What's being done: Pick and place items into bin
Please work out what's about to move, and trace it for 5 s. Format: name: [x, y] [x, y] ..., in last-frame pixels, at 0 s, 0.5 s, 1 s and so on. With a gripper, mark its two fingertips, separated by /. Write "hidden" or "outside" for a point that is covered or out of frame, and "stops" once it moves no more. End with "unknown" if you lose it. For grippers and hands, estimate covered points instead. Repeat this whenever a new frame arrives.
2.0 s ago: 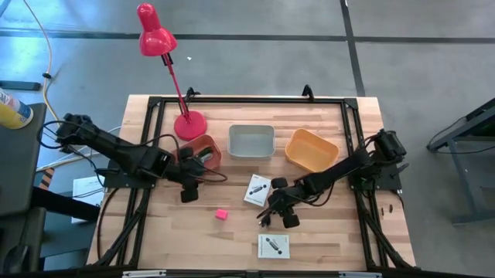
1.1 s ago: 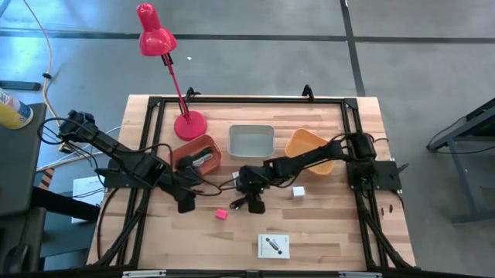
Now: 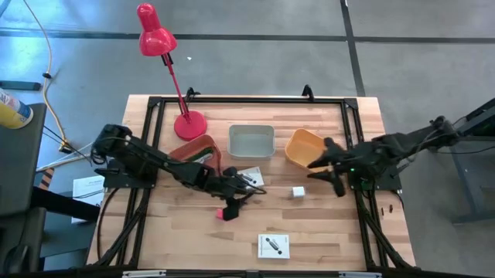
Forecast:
robot's left gripper: [247, 195]/[248, 203] [247, 195]/[249, 203] [242, 197]/[245, 205] [243, 199]/[245, 206] [244, 202]/[245, 204] [244, 203]/[245, 203] [246, 199]/[246, 199] [223, 176]/[223, 176] [201, 161]/[202, 161] [188, 158]/[189, 160] [193, 156]/[196, 166]
robot's right gripper: [308, 176]/[307, 169] [322, 175]/[320, 169] [321, 173]/[320, 166] [321, 172]/[320, 165] [321, 172]/[320, 165] [321, 172]/[320, 165] [321, 171]/[320, 165] [321, 171]/[320, 165] [318, 163]/[318, 157] [311, 160]/[312, 154] [304, 172]/[305, 166]

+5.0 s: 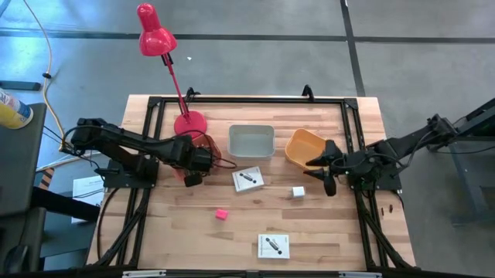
white charger cube: [298, 192] [298, 192] hidden hidden hidden hidden hidden hidden hidden [298, 189] [305, 163]
robot's left gripper: [193, 156]/[196, 166] [215, 155]/[215, 167] [221, 161]/[220, 172] [222, 161]/[221, 172] [224, 161]/[223, 171] stops
robot's right gripper: [304, 172]/[305, 166] [303, 186]/[304, 180] [302, 195]/[302, 189] [299, 200]/[299, 189] [297, 197]/[297, 186] [297, 200]/[296, 189] [297, 200]/[297, 190] [297, 201]/[297, 192] [297, 201]/[297, 193] [295, 195]/[295, 186] [306, 165]/[309, 157]

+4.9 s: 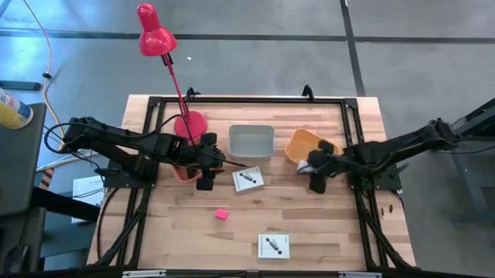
white charger cube: [303, 166] [312, 153] hidden hidden hidden hidden hidden [309, 155] stops
pink charger cube: [221, 214] [221, 214] [221, 214] [221, 214] [221, 214] [221, 214] [221, 214] [223, 215] [226, 216] hidden [256, 219]
robot's left gripper: [225, 159]/[224, 170] [227, 157]/[226, 168] [227, 155]/[227, 166] [227, 155]/[227, 166] [227, 155]/[227, 166] [227, 156]/[227, 166] [218, 189]/[212, 199] [215, 206]/[210, 216] [216, 210]/[215, 220] [228, 206]/[228, 216] [233, 205]/[233, 215]
robot's right gripper: [302, 172]/[304, 164] [312, 155]/[315, 148] [306, 156]/[310, 149] [305, 159]/[310, 153] [306, 159]/[311, 153] [303, 160]/[309, 152] [298, 154]/[302, 144] [295, 162]/[298, 152] [297, 168]/[299, 157] [300, 171]/[302, 160] [313, 174]/[315, 163]

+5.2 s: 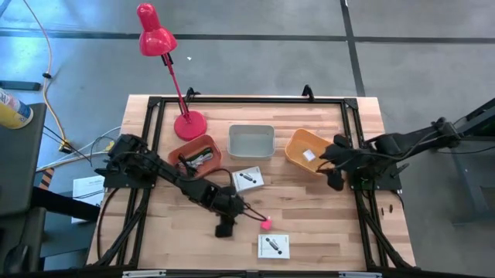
pink charger cube: [266, 223] [267, 224] [278, 221] [282, 219] [282, 219] [282, 219] [282, 219] [282, 219] [282, 219] [278, 210] [279, 209]
robot's left gripper: [238, 213]/[237, 223] [260, 224]/[260, 229] [273, 218]/[273, 220] [278, 209]/[278, 209] [241, 200]/[241, 200] [223, 184]/[223, 184] [221, 188]/[221, 188] [225, 187]/[225, 187] stops
robot's right gripper: [316, 170]/[318, 159] [319, 175]/[319, 163] [321, 175]/[321, 164] [324, 188]/[322, 176] [305, 203]/[301, 190] [285, 222]/[281, 211] [286, 225]/[280, 214] [287, 227]/[281, 216] [284, 224]/[280, 216] [280, 213]/[280, 205] [281, 214]/[280, 205]

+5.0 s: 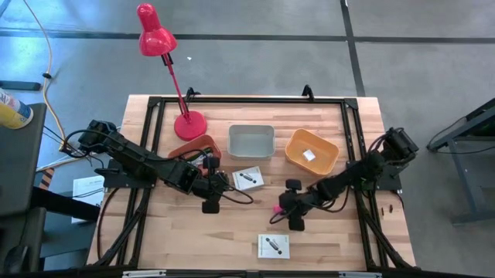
pink charger cube: [279, 209] [279, 207] [279, 206] [278, 206] [279, 207] [284, 197] [300, 171] [303, 172] hidden hidden hidden
robot's right gripper: [281, 214]/[280, 205] [279, 211]/[278, 202] [279, 211]/[278, 204] [279, 211]/[278, 203] [278, 211]/[278, 204] [282, 205]/[282, 198] [301, 169]/[303, 162] [306, 164]/[308, 160] [300, 178]/[301, 173] [300, 181]/[302, 176] [302, 183]/[303, 179]

